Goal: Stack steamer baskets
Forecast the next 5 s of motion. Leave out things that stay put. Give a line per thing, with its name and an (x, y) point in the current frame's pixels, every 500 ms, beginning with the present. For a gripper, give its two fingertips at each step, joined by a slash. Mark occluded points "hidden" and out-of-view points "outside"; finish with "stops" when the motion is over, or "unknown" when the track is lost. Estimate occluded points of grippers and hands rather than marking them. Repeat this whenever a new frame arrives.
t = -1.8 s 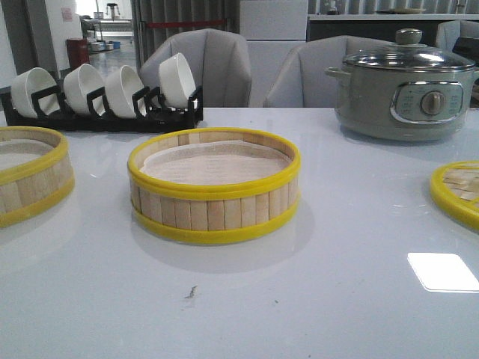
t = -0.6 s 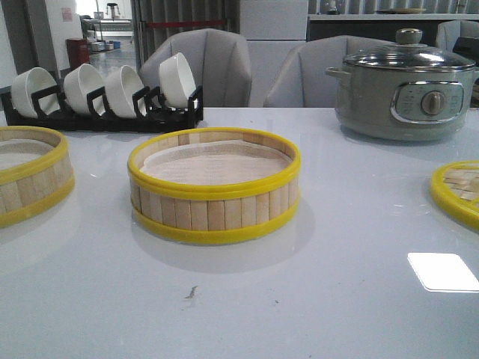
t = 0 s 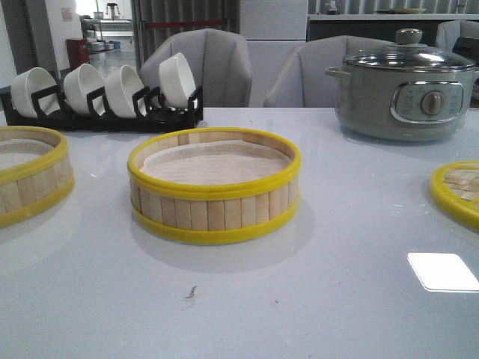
robot's left gripper: outside outside outside outside outside outside/(28, 132) (25, 139)/(61, 140) (43, 149)/(76, 150) (52, 161)/(84, 162) (53, 174)/(84, 175) (55, 192)/(86, 194)

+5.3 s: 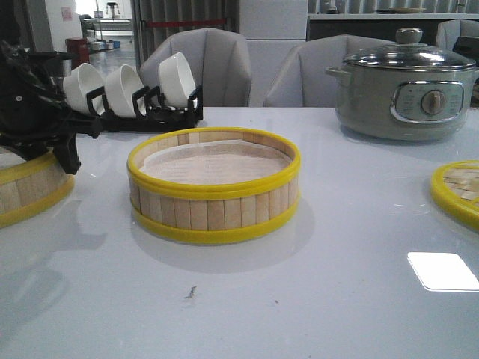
yellow-rimmed bamboo steamer basket: (0, 177) (13, 158) (43, 120) (146, 116) (194, 121) (207, 123) (208, 131) (210, 139) stops
robot's left gripper: (60, 192)/(82, 194) (65, 179)/(75, 180) (99, 123)/(109, 123) (213, 118)/(223, 120) (273, 123)/(284, 125) (285, 126)/(296, 129) (286, 141)/(297, 144) (288, 150)/(299, 153) (290, 155)/(301, 158) (283, 153)/(307, 160) (280, 140)/(311, 149)

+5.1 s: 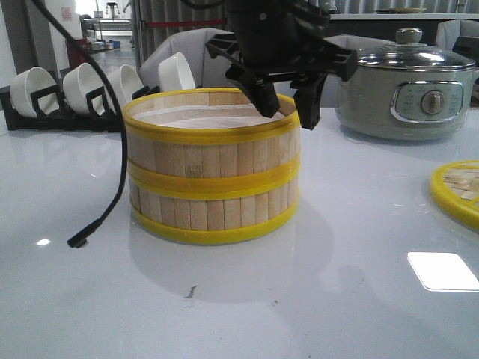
robot's left gripper: (281, 129)/(313, 138) (277, 119)/(304, 127) (205, 36)/(212, 37) outside outside outside outside outside outside stops

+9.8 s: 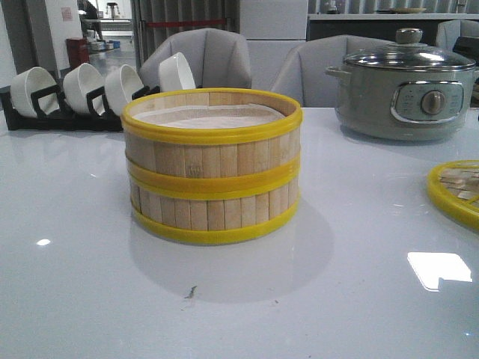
yellow-rimmed woven steamer lid: (478, 197) (475, 184) (402, 93) (282, 69) (213, 89) (210, 101) (212, 105) stops
robot's right gripper: outside outside (458, 32)/(478, 32) (298, 3)/(316, 3) (226, 41)/(244, 41) (233, 49)/(250, 47) (232, 60)/(249, 58) (226, 60)/(254, 57) outside outside outside

